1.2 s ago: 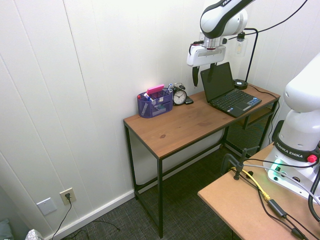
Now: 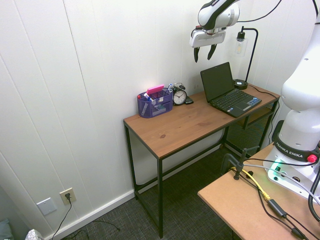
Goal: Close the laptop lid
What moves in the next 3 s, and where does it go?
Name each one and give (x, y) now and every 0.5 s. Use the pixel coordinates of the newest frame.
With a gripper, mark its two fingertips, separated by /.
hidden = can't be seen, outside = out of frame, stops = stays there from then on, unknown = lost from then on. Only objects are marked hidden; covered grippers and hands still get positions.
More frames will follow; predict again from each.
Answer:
black laptop: (228, 91) (228, 91) (228, 91) (228, 91) (229, 91) (230, 92) (234, 97)
robot gripper: (196, 62)/(209, 60) (199, 63)/(211, 61) (202, 66)/(213, 64) (206, 69)/(214, 68) (212, 69)/(217, 68) (220, 72)/(222, 71) (230, 82)/(233, 81)

